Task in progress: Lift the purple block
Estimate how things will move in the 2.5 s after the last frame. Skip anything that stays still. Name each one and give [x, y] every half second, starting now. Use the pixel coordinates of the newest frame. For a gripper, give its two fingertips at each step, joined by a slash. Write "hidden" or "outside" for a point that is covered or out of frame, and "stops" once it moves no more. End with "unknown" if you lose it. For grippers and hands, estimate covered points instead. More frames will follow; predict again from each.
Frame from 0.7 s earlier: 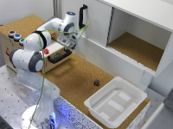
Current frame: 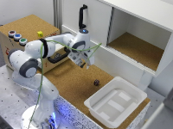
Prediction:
gripper: [88, 64]/[81, 59] [96, 72]/[89, 67] [101, 76]/[92, 72] [102, 79]/[93, 75] [102, 81]/[94, 77] [101, 81]/[95, 78]

